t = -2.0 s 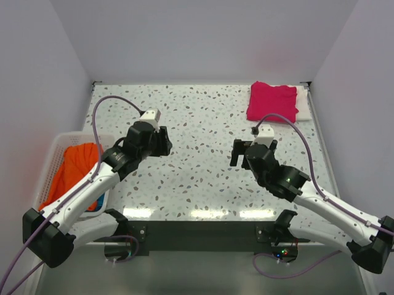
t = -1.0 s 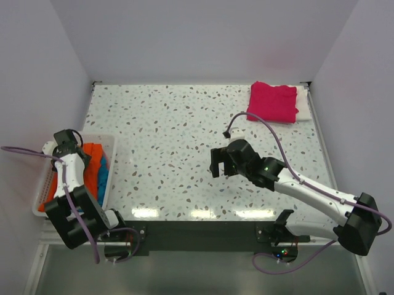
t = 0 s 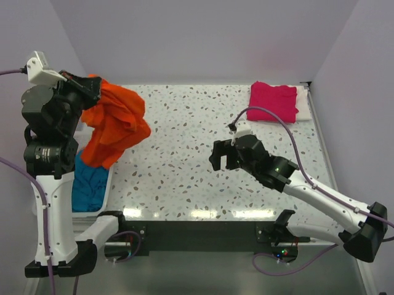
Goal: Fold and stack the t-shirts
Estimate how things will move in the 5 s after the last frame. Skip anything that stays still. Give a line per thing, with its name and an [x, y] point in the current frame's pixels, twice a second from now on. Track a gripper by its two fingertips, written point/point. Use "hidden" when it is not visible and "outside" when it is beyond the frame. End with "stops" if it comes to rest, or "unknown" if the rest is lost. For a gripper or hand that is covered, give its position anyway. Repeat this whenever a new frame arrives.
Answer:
orange t-shirt: [114, 120] [159, 133] [198, 163] [199, 163] [199, 162] [199, 162] [200, 161] [196, 152] [195, 141] [204, 137] [197, 92]
robot's left gripper: [99, 77]/[99, 77] [189, 106]/[189, 106] [179, 130]/[193, 128] [149, 163]/[157, 159] [156, 164]/[163, 161] [157, 169]/[163, 166] [162, 166]/[162, 166] [149, 136]/[149, 136] [117, 97]/[117, 97] [119, 77]/[119, 77] [136, 32]/[136, 32]
robot's right gripper: [210, 158]/[230, 153] [215, 151]/[236, 148] [215, 160]/[237, 157] [196, 184]/[210, 178] [185, 186]/[196, 181] [186, 188]/[195, 183] [192, 185]/[193, 185] [225, 145]/[225, 145] [282, 113]/[282, 113] [284, 74]/[284, 74] [251, 30]/[251, 30]

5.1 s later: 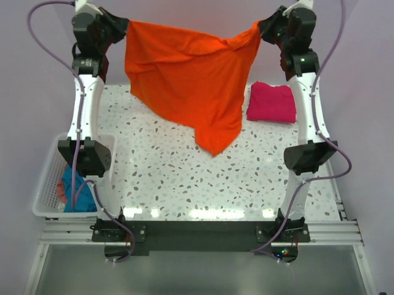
orange t-shirt: [194, 79] [201, 68] [200, 136] [196, 155] [194, 153] [195, 146] [196, 132] [197, 122] [197, 125] [197, 131] [196, 135]
robot's left gripper: [126, 19]/[126, 19] [119, 72]/[119, 72] [133, 164]/[133, 164] [130, 167]/[130, 167] [127, 165]/[127, 165] [139, 156]/[139, 156] [150, 119]/[150, 119] [140, 124]/[140, 124] [128, 149]/[128, 149] [122, 169]/[122, 169] [123, 164]/[123, 164]
robot's right gripper: [261, 22]/[261, 22] [275, 68]/[275, 68] [262, 174]/[262, 174] [261, 171]/[261, 171] [246, 149]/[246, 149] [226, 142]/[226, 142] [231, 118]/[231, 118] [237, 119]/[237, 119] [251, 140]/[251, 140] [263, 170]/[263, 170] [258, 164]/[258, 164]

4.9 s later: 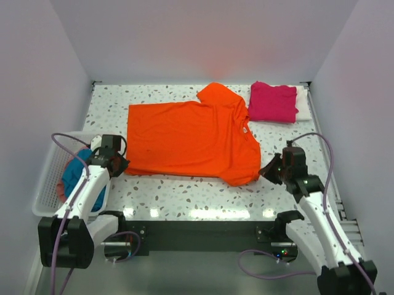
orange t-shirt: [196, 136] [195, 130] stops
robot's left gripper: [123, 168]/[123, 168] [124, 147]/[124, 147] [126, 142]/[126, 142] [126, 142]/[126, 142] [125, 142]/[126, 142] [121, 139]/[132, 129] [130, 155]/[138, 149] [128, 160]/[135, 155] [129, 161]/[136, 156] [125, 159]/[138, 150] [125, 164]/[134, 156]
robot's right gripper: [260, 171]/[260, 171] [252, 137]/[252, 137] [248, 128]/[248, 128] [245, 120]/[245, 120] [243, 117]/[243, 117] [236, 118]/[247, 122] [226, 139]/[235, 141] [225, 133]/[231, 135] [224, 128]/[225, 128] [215, 119]/[224, 122] [235, 124]/[245, 128]

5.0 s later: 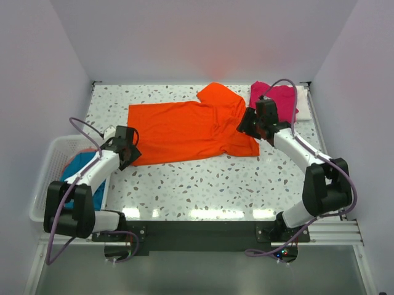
orange t-shirt: [194, 128] [194, 128] [194, 128] [194, 128] [193, 128] [193, 128] [193, 129] [194, 132] [195, 138] [196, 145] [197, 147]
robot's left gripper: [125, 164]/[135, 157] [126, 164]/[134, 158] [126, 163]/[132, 159] [129, 160]/[129, 159] [129, 160]/[129, 160] [129, 160]/[129, 160] [129, 161]/[129, 161] [128, 161]/[128, 161] [127, 166]/[127, 166] [127, 178]/[132, 174] [125, 152]/[137, 143]
robot's right gripper: [237, 129]/[247, 132] [246, 147]/[256, 150] [251, 151]/[258, 153] [257, 152]/[258, 152] [260, 151]/[264, 153] [252, 153]/[257, 155] [256, 154]/[256, 155] [266, 150]/[266, 150] [268, 157]/[269, 157] [266, 165]/[269, 168] [257, 148]/[270, 153]

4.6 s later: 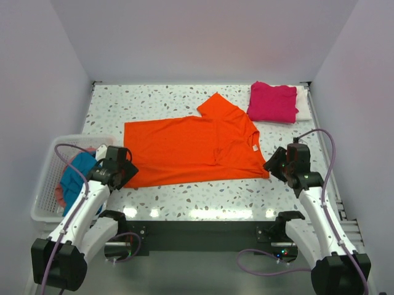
robot's left gripper: [125, 181]/[134, 171] [127, 138]/[138, 131] [128, 120]/[136, 116] [124, 128]/[131, 124] [126, 128]/[132, 125] [125, 127]/[132, 123] [122, 124]/[130, 119] [127, 123]/[128, 122] [128, 120]/[128, 120] [123, 114]/[123, 114] [125, 118]/[125, 118]
robot's right gripper: [264, 165]/[273, 170] [252, 133]/[262, 137] [238, 98]/[246, 99] [235, 105]/[242, 105] [237, 109]/[240, 109] [238, 108]/[238, 108] [238, 106]/[238, 106] [238, 106]/[238, 106] [244, 97]/[244, 97] [244, 99]/[246, 99] [237, 107]/[241, 108]

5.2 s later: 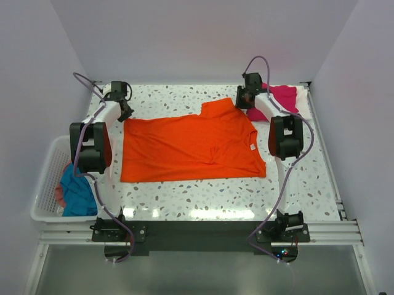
orange t-shirt: [194, 146] [194, 146] [194, 145] [194, 149] [194, 153] stops
robot's left gripper: [125, 117]/[125, 117] [126, 117]/[126, 117] [125, 118]/[125, 118] [122, 120]/[122, 120] [120, 132]/[120, 132] [122, 143]/[123, 143] [123, 141]/[131, 134] [142, 137]/[150, 133] [144, 137]/[152, 133] [143, 141]/[151, 136] [136, 142]/[142, 137]
robot's right gripper: [236, 106]/[240, 107] [237, 109]/[237, 109] [243, 100]/[243, 100] [248, 110]/[248, 110] [253, 123]/[253, 123] [254, 142]/[254, 142] [244, 125]/[252, 127] [237, 122]/[244, 123] [237, 127]/[239, 127] [240, 125]/[240, 125] [242, 146]/[242, 146]

